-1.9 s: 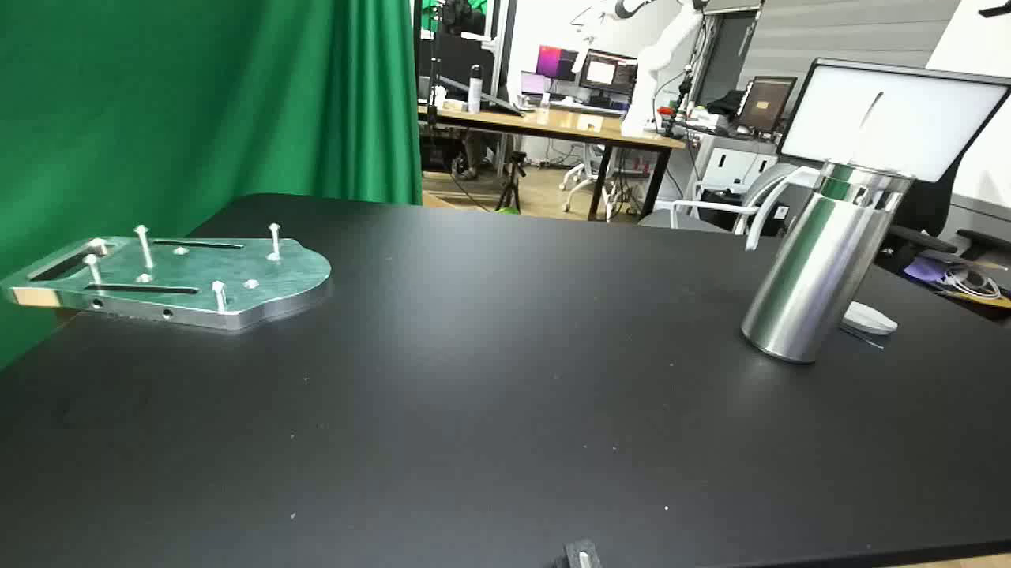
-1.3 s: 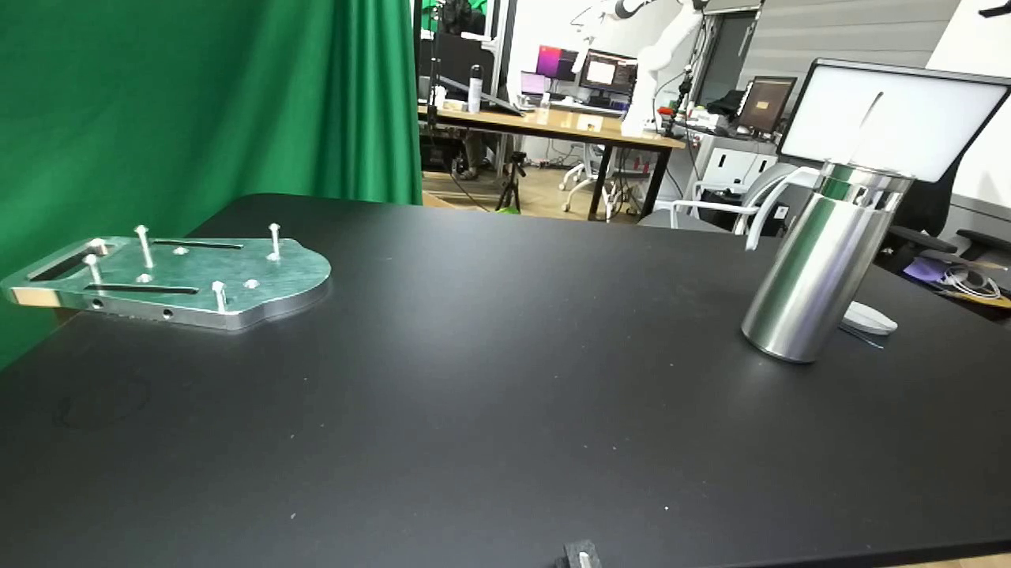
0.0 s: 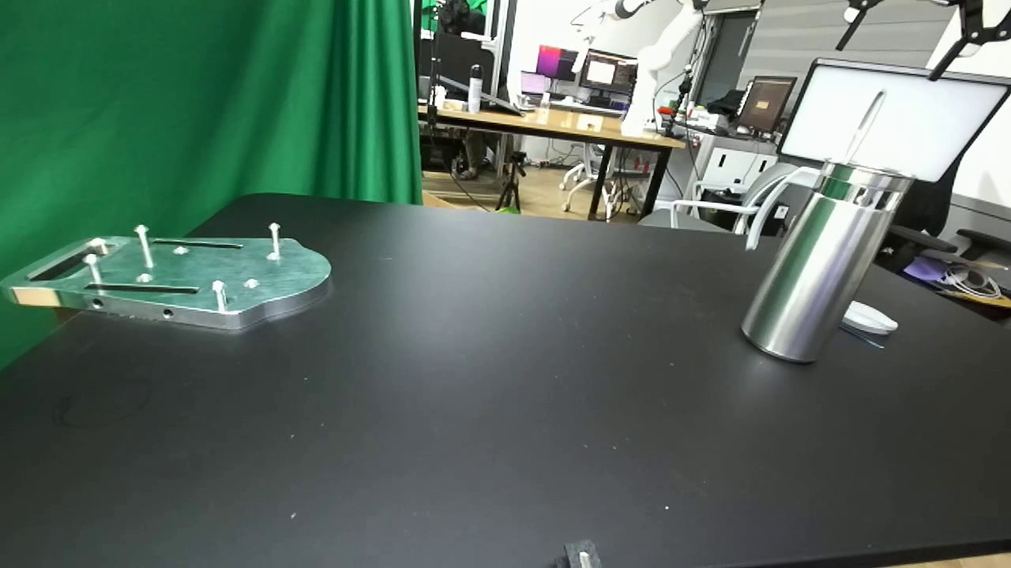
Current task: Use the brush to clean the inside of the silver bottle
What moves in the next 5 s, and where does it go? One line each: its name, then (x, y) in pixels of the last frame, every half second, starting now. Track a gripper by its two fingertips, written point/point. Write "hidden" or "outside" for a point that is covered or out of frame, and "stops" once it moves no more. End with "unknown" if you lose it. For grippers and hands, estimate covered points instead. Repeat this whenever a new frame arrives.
gripper: (927, 79)/(843, 51) (890, 108)/(816, 84) (878, 105)/(814, 88) (873, 99)/(810, 86) (873, 99)/(810, 87) (873, 99)/(810, 87) (886, 105)/(818, 93) (916, 109)/(841, 102) (923, 108)/(849, 103) stops

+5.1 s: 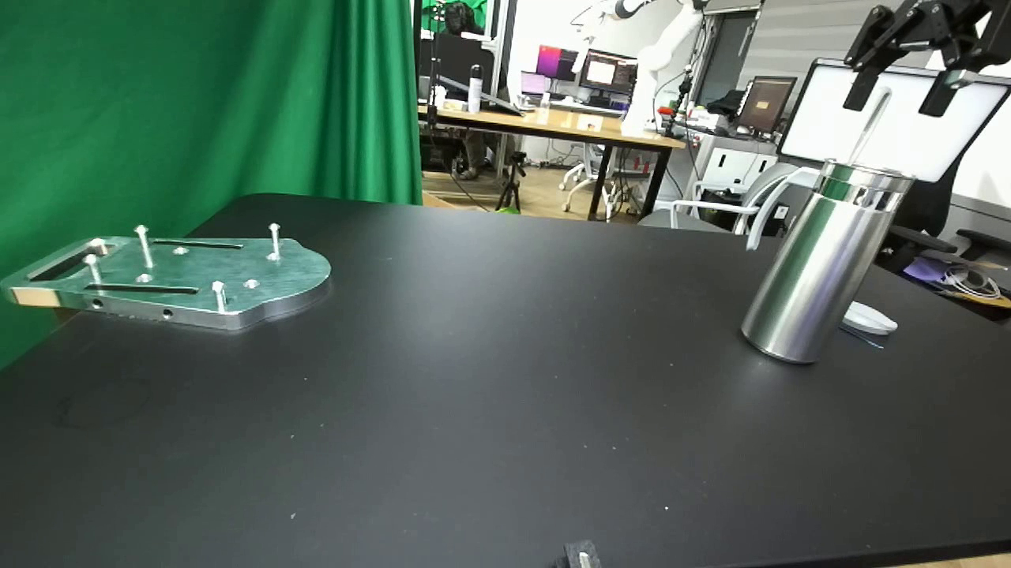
white bottle brush: (847, 181) (848, 181) (857, 177) (871, 138) (884, 103) (882, 124) (869, 179) (871, 158) (887, 97) (885, 103) (867, 155)
gripper: (925, 116)/(853, 110) (902, 133)/(861, 126) (884, 129)/(874, 127) (904, 91)/(892, 89) (919, 51)/(906, 50) (917, 64)/(904, 63) (893, 142)/(880, 141) (893, 121)/(880, 119) (929, 34)/(915, 33) (931, 30)/(916, 28) (892, 126)/(878, 125)

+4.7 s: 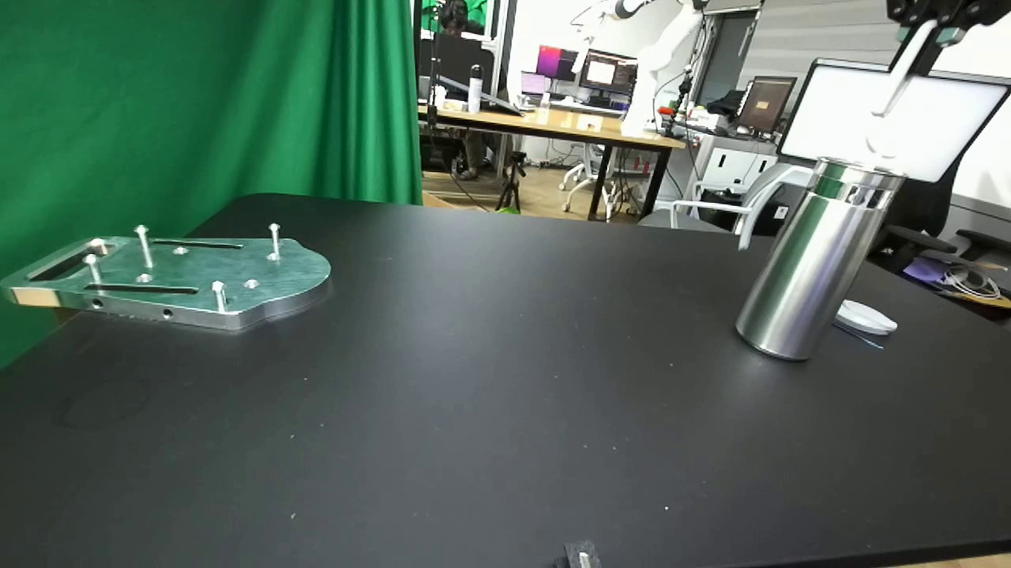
white bottle brush: (877, 121) (859, 184) (882, 129) (890, 119) (887, 145) (867, 183) (880, 125) (887, 92) (879, 120) (871, 141) (867, 126)
gripper: (913, 75)/(898, 74) (882, 143)/(868, 142) (906, 100)/(891, 99) (958, 10)/(940, 10) (924, 89)/(908, 89) (898, 142)/(882, 142) (915, 74)/(899, 73) (943, 3)/(925, 3) (922, 66)/(904, 66) (885, 138)/(868, 137) (874, 132)/(857, 130)

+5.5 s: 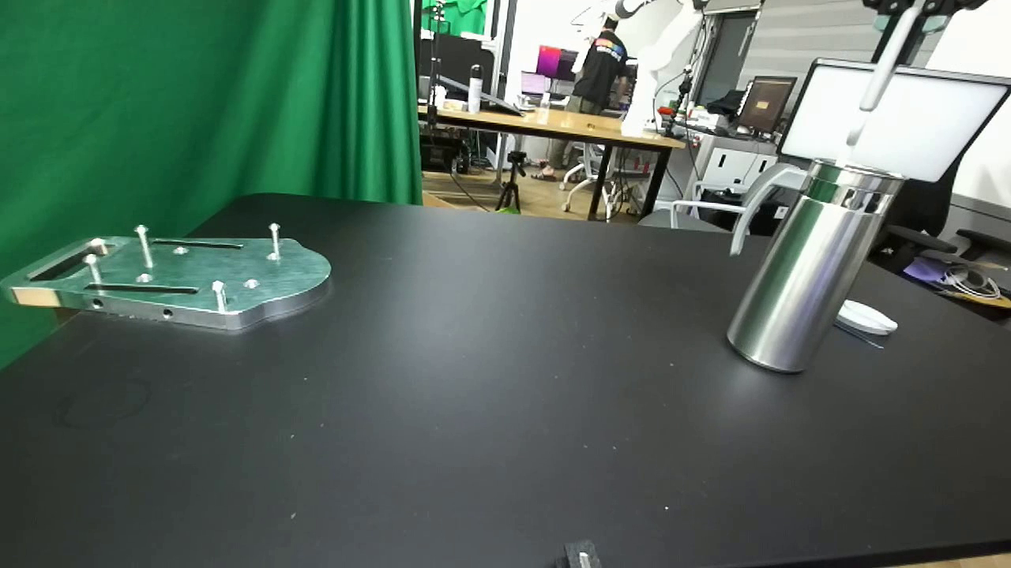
silver bottle: (810, 265) (806, 262) (808, 262) (810, 263) (807, 263) (786, 255) (773, 249) stops
white bottle brush: (864, 110) (873, 125) (873, 165) (867, 170) (863, 162) (851, 128) (833, 147) (826, 166) (832, 143) (843, 112) (849, 116)
gripper: (897, 66)/(880, 64) (915, 68)/(898, 67) (901, 128)/(884, 127) (891, 141)/(874, 140) (887, 137)/(871, 136) (876, 94)/(862, 92) (861, 118)/(847, 116) (849, 142)/(835, 139) (854, 125)/(840, 123) (883, 62)/(868, 59) (889, 61)/(874, 58)

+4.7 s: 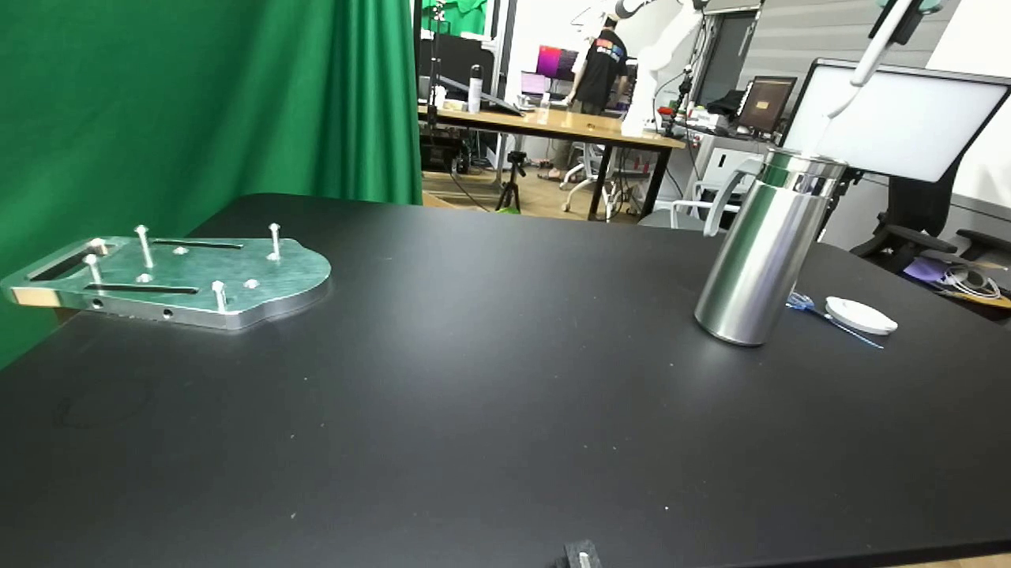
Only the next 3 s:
white bottle brush: (853, 90) (846, 139) (836, 172) (836, 165) (837, 139) (828, 167) (825, 170)
gripper: (893, 42)/(878, 40) (876, 101)/(861, 99) (861, 139)/(847, 137) (862, 127)/(848, 125) (870, 98)/(856, 96) (855, 133)/(841, 130) (863, 137)/(831, 132)

